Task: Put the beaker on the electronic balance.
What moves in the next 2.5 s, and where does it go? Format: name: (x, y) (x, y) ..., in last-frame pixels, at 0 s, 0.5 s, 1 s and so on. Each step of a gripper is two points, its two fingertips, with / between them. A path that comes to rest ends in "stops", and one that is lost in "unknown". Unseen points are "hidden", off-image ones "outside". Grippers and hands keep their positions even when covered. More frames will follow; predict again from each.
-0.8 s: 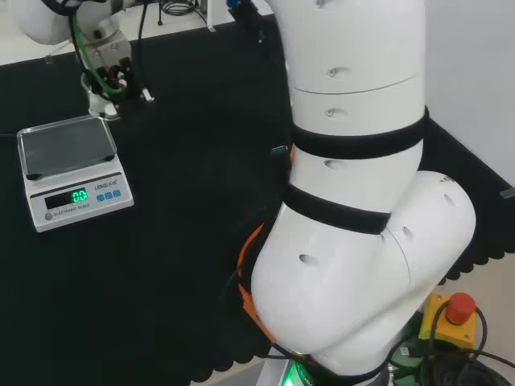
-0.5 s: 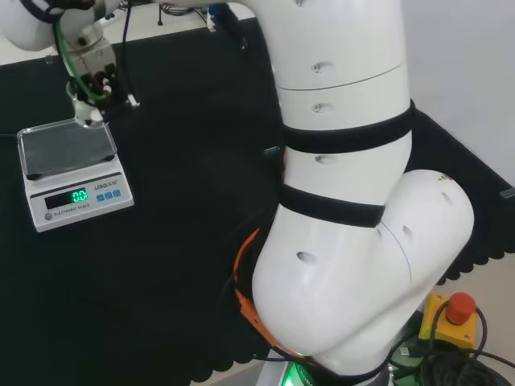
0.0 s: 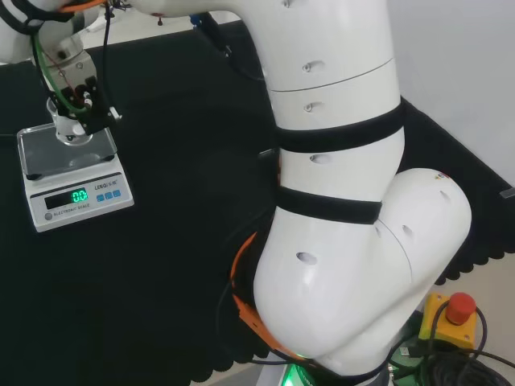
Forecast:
clear glass beaker: (69, 122) (68, 129) (67, 135) (65, 137) stops
robot gripper: (64, 138)/(77, 117) (63, 144)/(76, 123) (63, 150)/(75, 128) (63, 152)/(74, 131) (62, 153)/(75, 131) (59, 154)/(77, 130)

